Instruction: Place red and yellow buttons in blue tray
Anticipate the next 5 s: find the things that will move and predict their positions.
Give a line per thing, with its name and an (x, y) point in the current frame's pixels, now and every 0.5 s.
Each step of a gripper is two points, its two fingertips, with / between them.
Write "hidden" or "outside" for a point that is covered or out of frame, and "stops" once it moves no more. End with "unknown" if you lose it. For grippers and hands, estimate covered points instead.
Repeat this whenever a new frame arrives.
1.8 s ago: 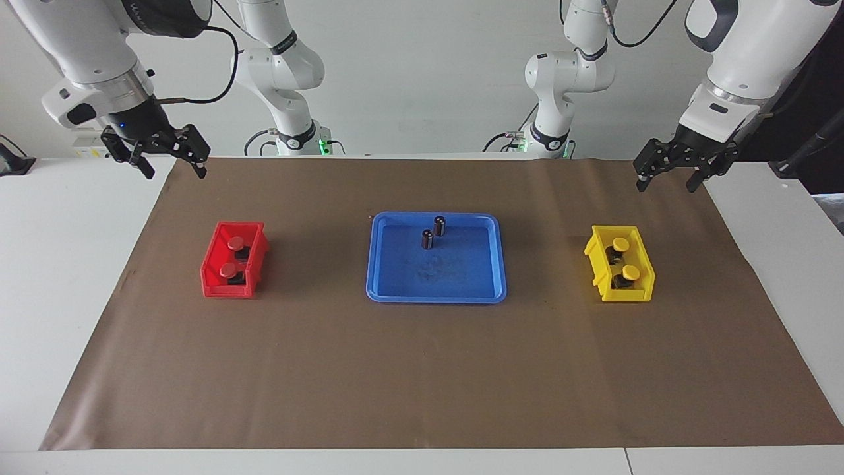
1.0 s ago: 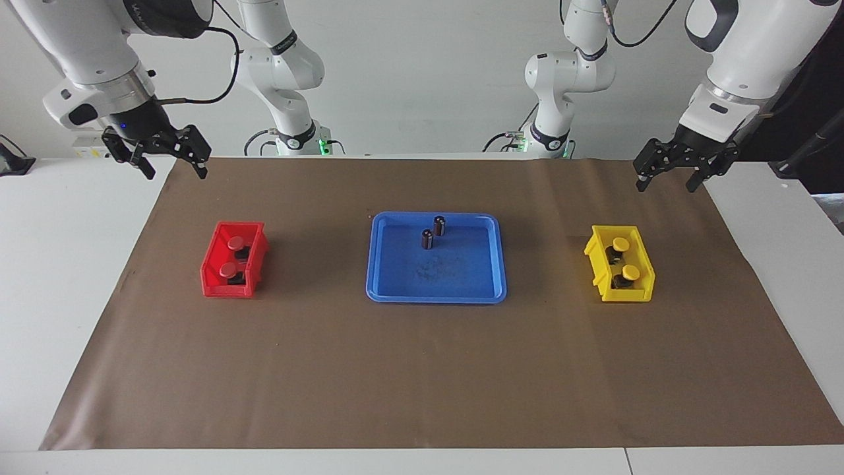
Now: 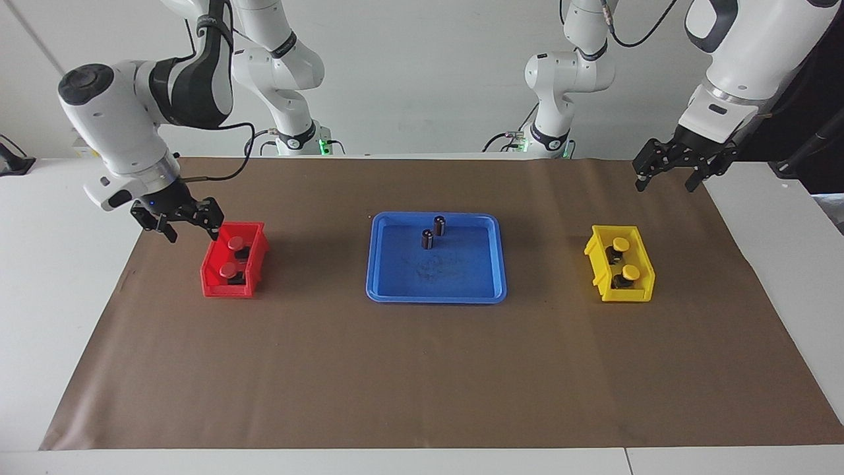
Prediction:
red push button: (232, 274) (232, 274) (232, 274) (232, 274) (232, 274) (232, 274) (232, 274) (226, 269) (263, 259) (336, 249) (410, 256)
robot's left gripper: (643, 188)/(689, 188) (639, 188)/(685, 188) (638, 185)/(684, 185) (641, 185)/(686, 185) (641, 185)/(686, 184) (641, 185)/(685, 184) (641, 185)/(685, 184) (641, 185)/(685, 184) (643, 184)/(687, 183) (641, 226)/(677, 223) (632, 262)/(658, 259)
robot's right gripper: (175, 238)/(215, 236) (190, 267)/(224, 267) (199, 273)/(230, 272) (209, 276)/(238, 275) (212, 275)/(238, 274) (212, 275)/(237, 274) (215, 275)/(238, 275) (218, 275)/(235, 274) (198, 251)/(217, 249) (342, 244)/(361, 246) (407, 256)/(423, 259)

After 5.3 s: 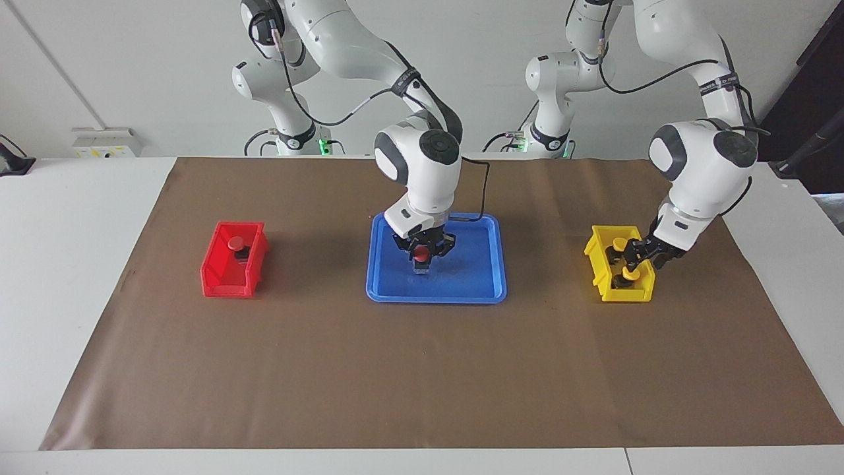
yellow push button: (626, 277) (626, 277) (626, 277) (637, 272) (554, 260) (477, 260) (457, 265) stops
robot's left gripper: (632, 270)/(657, 267) (625, 277)/(651, 274) (620, 276)/(644, 273) (631, 273)/(646, 272) (561, 255)/(577, 252) (466, 256)/(480, 252) (451, 265)/(466, 260) (455, 260)/(489, 251) (582, 236)/(624, 233) (654, 206)/(698, 207) (631, 238)/(659, 238)
robot's right gripper: (413, 259)/(428, 261) (414, 263)/(431, 266) (367, 258)/(407, 266) (240, 245)/(280, 249) (212, 247)/(246, 248) (212, 245)/(241, 243) (217, 245)/(245, 243) (217, 243)/(245, 242) (219, 247)/(246, 245) (227, 248)/(247, 247) (216, 240)/(233, 239)

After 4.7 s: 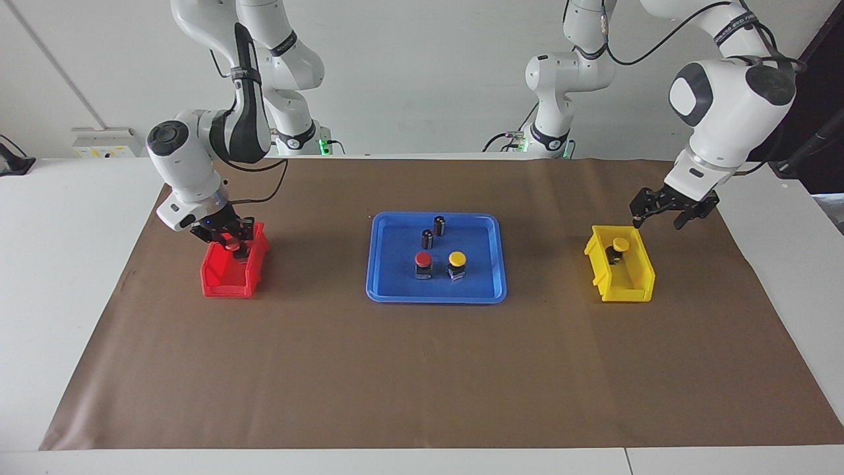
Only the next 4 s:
red push button: (236, 247) (224, 232) (351, 250) (388, 264) stops
yellow push button: (617, 249) (617, 249) (617, 249) (617, 249) (621, 250) (552, 256) (491, 261) stops
robot's left gripper: (639, 225)/(678, 226) (622, 246)/(648, 245) (611, 246)/(636, 245) (612, 249)/(628, 249) (631, 247)/(649, 246) (515, 254)/(531, 252) (483, 258)/(498, 257) (477, 266)/(497, 264) (501, 249)/(539, 246)
robot's right gripper: (228, 249)/(244, 248) (208, 229)/(227, 227) (340, 246)/(358, 247) (383, 265)/(399, 266) (382, 266)/(398, 267) (348, 259)/(388, 264) (224, 216)/(267, 227) (143, 164)/(190, 173) (121, 162)/(168, 168)

